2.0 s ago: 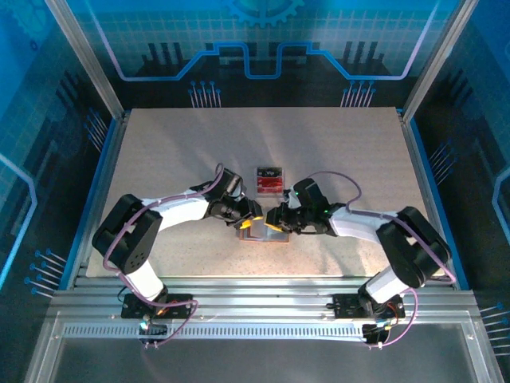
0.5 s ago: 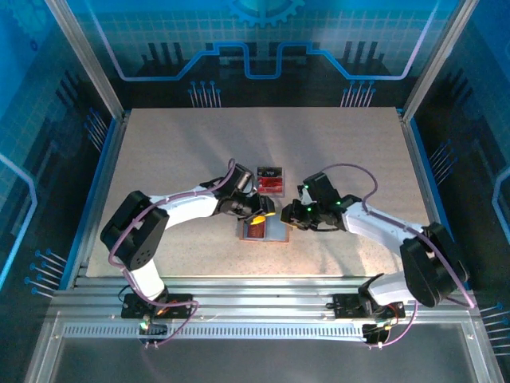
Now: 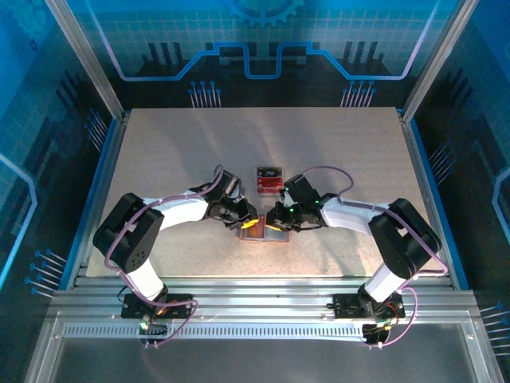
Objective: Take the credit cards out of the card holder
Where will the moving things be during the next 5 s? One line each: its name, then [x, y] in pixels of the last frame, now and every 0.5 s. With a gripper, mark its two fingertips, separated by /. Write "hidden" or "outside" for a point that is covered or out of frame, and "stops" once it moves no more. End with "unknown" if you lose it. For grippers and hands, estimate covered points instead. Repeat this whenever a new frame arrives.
robot's left gripper: [253, 223]/[257, 220] [253, 223]/[255, 222] [252, 225]/[254, 224] [251, 227]/[254, 226] [251, 227]/[254, 225] [250, 227]/[253, 226] [250, 228]/[253, 226] [250, 228]/[254, 225] [246, 228]/[249, 226] [243, 223]/[248, 221] [242, 226]/[244, 225]
robot's right gripper: [267, 224]/[269, 225] [261, 223]/[263, 225] [260, 225]/[262, 227] [260, 225]/[263, 227] [264, 227]/[267, 228] [261, 224]/[264, 225] [259, 225]/[264, 227] [261, 225]/[266, 227] [259, 224]/[265, 226] [255, 224]/[260, 226] [253, 225]/[258, 228]

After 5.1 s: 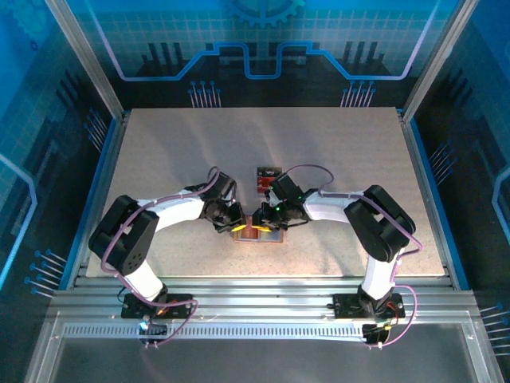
robot's right gripper: [253, 226]/[258, 228] [255, 225]/[261, 227] [256, 225]/[262, 226] [258, 224]/[263, 226] [258, 225]/[264, 227] [258, 226]/[263, 228] [256, 225]/[261, 227] [257, 226]/[261, 228] [257, 226]/[260, 228] [261, 226]/[262, 227] [267, 227]/[267, 227]

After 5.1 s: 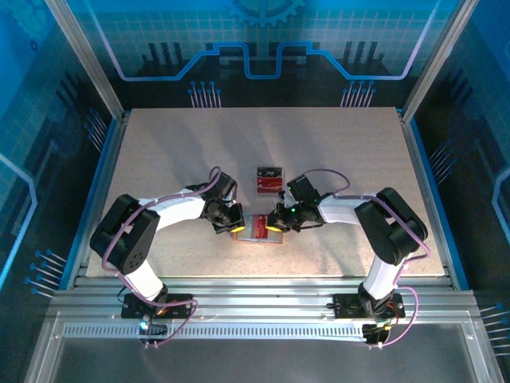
red credit card: [260, 227] [264, 226] [269, 224] [272, 223] [271, 223] [272, 209] [275, 196] [274, 186] [272, 181] [271, 183] [271, 186]
robot's left gripper: [242, 228]/[242, 228] [245, 229]/[246, 229] [244, 229]/[244, 229] [244, 228]/[245, 228] [244, 228]/[245, 228] [242, 222]/[243, 222] [236, 222]/[237, 221] [232, 222]/[234, 222] [229, 222]/[231, 221] stops
robot's right gripper: [267, 226]/[268, 227] [271, 225]/[272, 225] [275, 224]/[276, 224] [275, 221]/[277, 222] [274, 223]/[275, 224] [276, 211]/[276, 211] [280, 198]/[280, 198] [277, 184]/[277, 184] [275, 176]/[275, 176] [275, 183]/[275, 183] [275, 185]/[275, 179]

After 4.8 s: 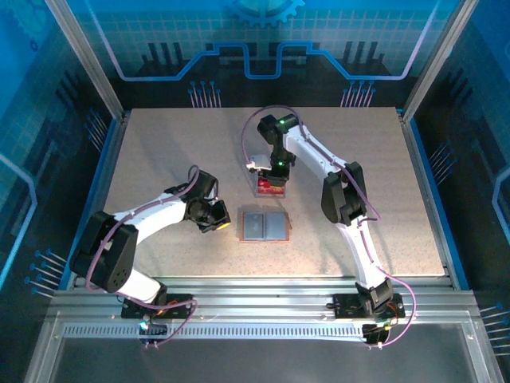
robot's left gripper: [227, 224]/[228, 223] [228, 225]/[229, 224] [240, 225]/[242, 224] [244, 225]/[245, 224] [244, 222]/[245, 221] [242, 221]/[243, 220] [242, 224]/[243, 224] [241, 227]/[241, 227] [239, 228]/[239, 228] [239, 228]/[239, 228] [245, 226]/[247, 225]
robot's right gripper: [275, 186]/[275, 182] [276, 179]/[278, 172] [278, 194]/[283, 187] [274, 201]/[279, 198] [261, 208]/[266, 208] [255, 217]/[261, 217] [250, 224]/[257, 224] [247, 226]/[253, 226] [250, 228]/[256, 229] [255, 230]/[261, 231] [259, 228]/[263, 230]

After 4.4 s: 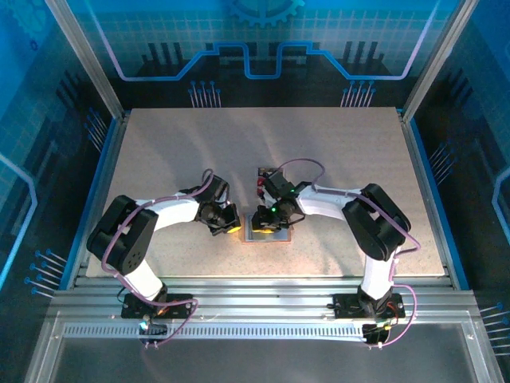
brown card holder: [266, 227] [266, 228] [266, 228] [271, 228] [282, 227] [296, 227] [301, 228] [302, 228] [289, 229] [267, 232] [265, 232]
robot's left gripper: [238, 228]/[239, 228] [244, 225]/[245, 225] [248, 226]/[254, 222] [252, 225]/[258, 222] [254, 224]/[260, 220] [264, 220]/[270, 216] [276, 227]/[277, 226] [277, 225]/[280, 224] [265, 218]/[267, 217] [249, 217]/[251, 215] [244, 228]/[245, 227]
robot's right gripper: [255, 230]/[261, 231] [258, 228]/[262, 230] [259, 227]/[262, 229] [260, 225]/[263, 227] [266, 216]/[270, 218] [279, 214]/[283, 216] [279, 219]/[282, 221] [301, 220]/[308, 222] [298, 232]/[304, 234] [266, 235]/[272, 237] [257, 224]/[263, 226]

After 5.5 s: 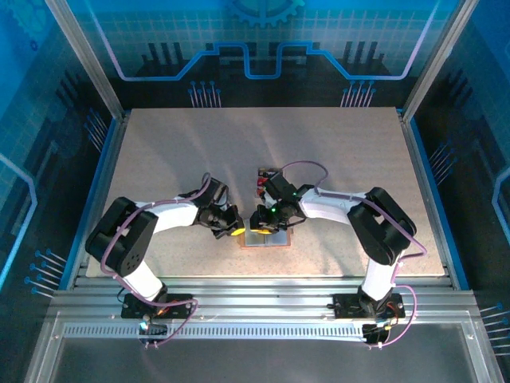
robot's left gripper: [243, 230]/[243, 230] [243, 231]/[243, 231] [243, 231]/[243, 231] [243, 231]/[243, 231] [242, 222]/[245, 220] [247, 225]/[254, 221] [247, 228]/[255, 222] [252, 227]/[258, 222] [260, 220]/[267, 215] [277, 225]/[285, 220] [279, 226]/[288, 220]
robot's right gripper: [252, 229]/[258, 231] [253, 230]/[259, 232] [256, 231]/[262, 232] [258, 231]/[264, 232] [258, 231]/[263, 233] [259, 230]/[263, 233] [259, 230]/[263, 233] [259, 229]/[264, 232] [274, 212]/[280, 215] [289, 208]/[295, 211] [290, 209]/[295, 212]

